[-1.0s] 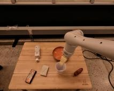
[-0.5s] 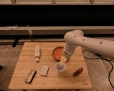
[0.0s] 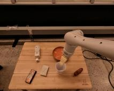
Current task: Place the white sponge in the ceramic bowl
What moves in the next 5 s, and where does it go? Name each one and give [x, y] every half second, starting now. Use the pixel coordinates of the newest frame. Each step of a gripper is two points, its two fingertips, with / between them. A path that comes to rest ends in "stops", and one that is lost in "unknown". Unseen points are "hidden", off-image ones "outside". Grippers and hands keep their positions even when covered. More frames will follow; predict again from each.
robot's right gripper: [61, 65]/[68, 56] [61, 65]/[68, 56] [61, 65]/[68, 56] [61, 65]/[68, 56] [61, 65]/[68, 56] [60, 66]/[67, 56] [49, 73]/[56, 61] [34, 80]/[42, 66] [32, 76]/[39, 64] [36, 73]/[42, 63] [40, 70]/[48, 62]

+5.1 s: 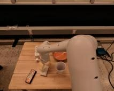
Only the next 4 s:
white sponge: [45, 71] [44, 71] [44, 72] [43, 71] [42, 65] [46, 55] [52, 50] [58, 51] [61, 54]
robot's right gripper: [41, 70]/[49, 62] [42, 71]/[49, 64] [44, 71]/[47, 68] [44, 68]/[45, 68] [45, 62]/[45, 61] [49, 52]/[50, 51] [56, 48]/[58, 46] [59, 51]/[66, 45] [58, 52]/[64, 45]

